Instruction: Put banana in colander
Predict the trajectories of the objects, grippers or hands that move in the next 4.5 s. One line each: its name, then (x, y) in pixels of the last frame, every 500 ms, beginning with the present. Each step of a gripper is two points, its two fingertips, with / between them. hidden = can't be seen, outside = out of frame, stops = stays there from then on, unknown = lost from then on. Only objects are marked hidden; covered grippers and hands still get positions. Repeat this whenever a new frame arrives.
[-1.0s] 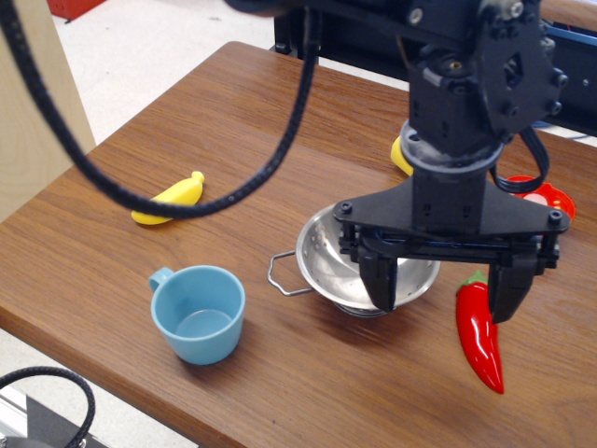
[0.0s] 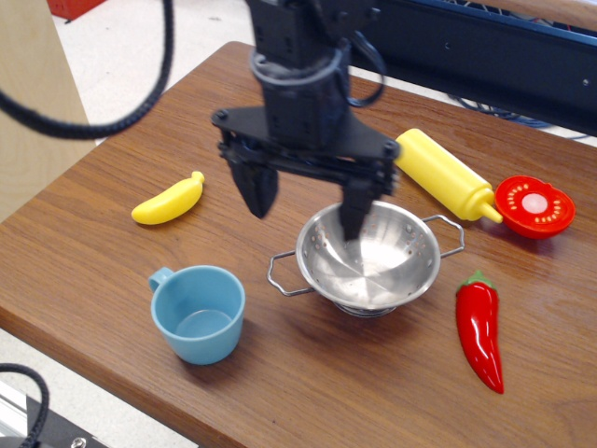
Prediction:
yellow toy banana: (171, 201) (171, 201) (171, 201) (172, 202) (181, 209) (234, 205) (299, 188) (378, 234) (387, 259) (390, 259)
black robot gripper: (260, 217)/(352, 239) (203, 176)/(270, 200) (173, 158)/(232, 186) (155, 196)/(210, 224) (159, 222)/(203, 245) (213, 226)/(248, 237) (277, 213)/(318, 221) (349, 253)/(400, 266) (342, 240)/(430, 259) (350, 204)/(441, 220)

